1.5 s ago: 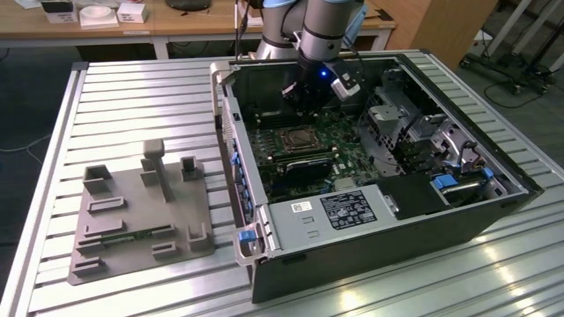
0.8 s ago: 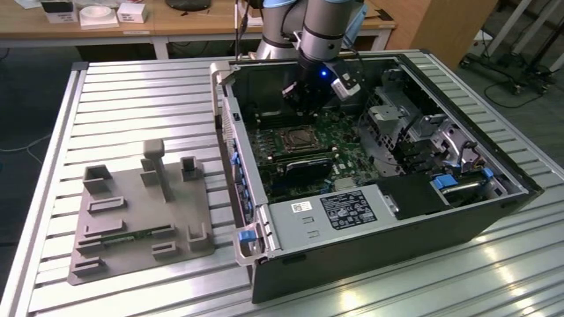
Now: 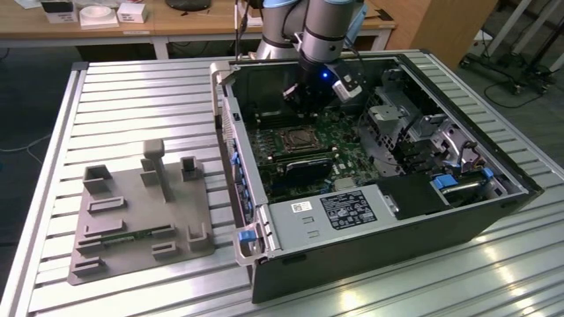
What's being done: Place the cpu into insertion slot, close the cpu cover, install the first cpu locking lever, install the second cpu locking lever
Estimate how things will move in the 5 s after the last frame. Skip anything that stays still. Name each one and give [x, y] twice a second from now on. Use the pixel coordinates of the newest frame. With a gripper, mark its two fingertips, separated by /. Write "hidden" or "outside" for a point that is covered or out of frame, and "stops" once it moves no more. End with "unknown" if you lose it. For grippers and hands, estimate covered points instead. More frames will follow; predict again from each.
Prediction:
gripper: [303, 125]/[303, 125] [305, 127]/[305, 127] [310, 127]/[309, 127] [311, 126]/[311, 126] [312, 128]/[312, 128] [313, 130]/[313, 130] [314, 132]/[314, 132] [315, 130]/[314, 130] [316, 130]/[315, 130] stops

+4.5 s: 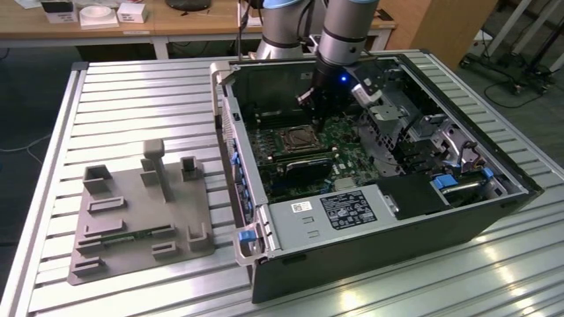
second metal cpu locking lever: [324, 135] [324, 135] [323, 135] [318, 136] [314, 138] [309, 139] [306, 140] stops
gripper: [317, 132]/[317, 132] [318, 133]/[318, 133] [319, 135]/[319, 135] [320, 137]/[320, 137] [321, 137]/[321, 137] [322, 137]/[321, 137] [321, 138]/[321, 138] [318, 139]/[318, 139] [314, 140]/[314, 140] [310, 141]/[310, 141] [306, 141]/[306, 141]

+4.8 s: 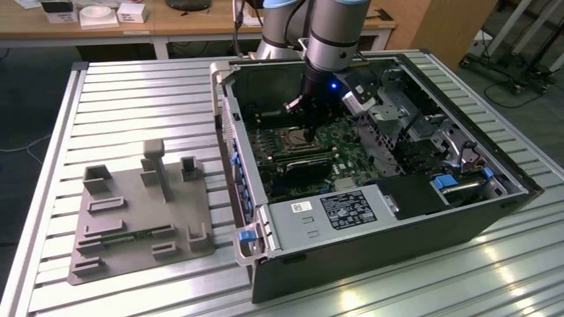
gripper: [308, 141]/[308, 141] [305, 141]/[305, 141] [303, 142]/[303, 142] [301, 142]/[301, 142] [299, 142]/[299, 142] [298, 143]/[298, 143] [298, 144]/[298, 144] [297, 146]/[297, 146] [296, 147]/[296, 147] stops

